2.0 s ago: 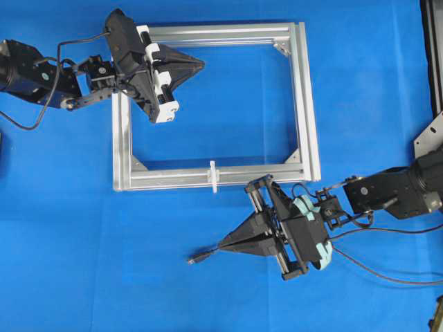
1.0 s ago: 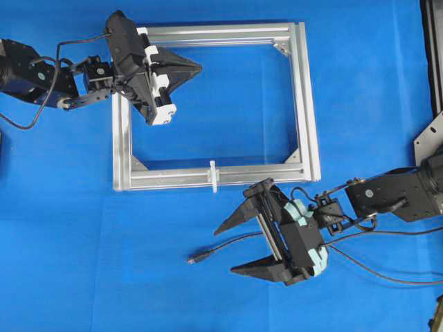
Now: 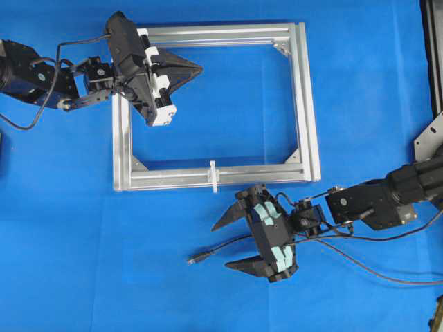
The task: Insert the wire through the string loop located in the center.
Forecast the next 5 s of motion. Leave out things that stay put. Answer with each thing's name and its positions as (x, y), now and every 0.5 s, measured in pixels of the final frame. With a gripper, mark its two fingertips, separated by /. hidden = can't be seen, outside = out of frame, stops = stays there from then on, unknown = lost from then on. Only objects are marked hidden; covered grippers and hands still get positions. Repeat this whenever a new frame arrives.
black wire with USB plug: (316, 241) (316, 241) (314, 243) (313, 243) (315, 241) (316, 239) (318, 237) (318, 237) (318, 237) (318, 237) (329, 231)
robot's right gripper: (225, 271)/(213, 231) (226, 270)/(216, 237) (220, 254)/(220, 253) (219, 254)/(219, 253) (226, 250)/(226, 249) (228, 249)/(228, 248) (229, 249)/(228, 248) (229, 249)/(228, 247) (229, 249)/(229, 248) (229, 249)/(229, 247) (248, 243)/(248, 241)

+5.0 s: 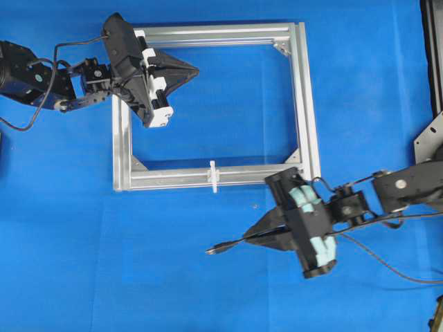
black wire with USB plug: (329, 232) (342, 228) (343, 212) (344, 196) (345, 185) (345, 185) (345, 185) (345, 185) (345, 185) (344, 185) (335, 189)
robot's right gripper: (246, 243)/(246, 242) (267, 236)/(266, 235) (266, 234)/(266, 233) (262, 197)/(262, 195) (262, 174)/(262, 173) (262, 174)/(262, 172) (262, 174)/(262, 173) (262, 174)/(262, 172) (262, 174)/(262, 173) (262, 174)/(262, 173) (250, 176)/(250, 175)

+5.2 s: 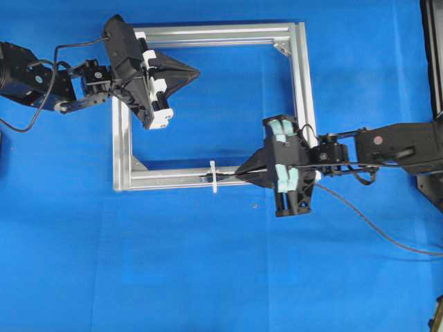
black wire with USB plug: (329, 191) (321, 194) stops
robot's left gripper: (195, 77)/(196, 79) (195, 77)/(196, 80) (195, 77)/(196, 80) (196, 81)/(197, 84) (194, 150)/(194, 153) (191, 180)/(191, 184) (191, 175)/(189, 195) (192, 166)/(187, 214) (194, 163)/(190, 210) (197, 162)/(193, 208) (197, 162)/(193, 207)
robot's right gripper: (238, 177)/(238, 176) (220, 178)/(220, 177) stops

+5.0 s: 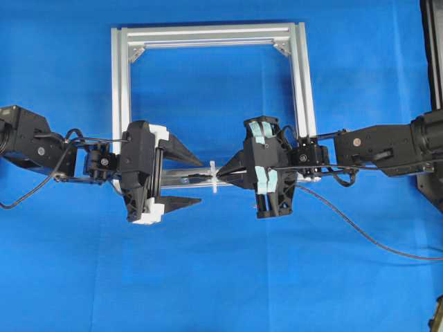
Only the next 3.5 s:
black wire with USB plug: (318, 196) (318, 195) (318, 195) (318, 194) (317, 194) (317, 194) (308, 197) (288, 202)
robot's left gripper: (197, 162)/(193, 207) (197, 163)/(193, 208) (196, 168)/(193, 202) (197, 175)/(196, 182) (197, 175)/(196, 182) (197, 175)/(196, 182) (196, 175)/(195, 181) (158, 170)/(157, 177)
robot's right gripper: (218, 178)/(218, 176) (218, 178)/(218, 176) (218, 178)/(218, 176) (218, 176)/(218, 175) (218, 180)/(218, 171) (219, 200)/(218, 153) stops

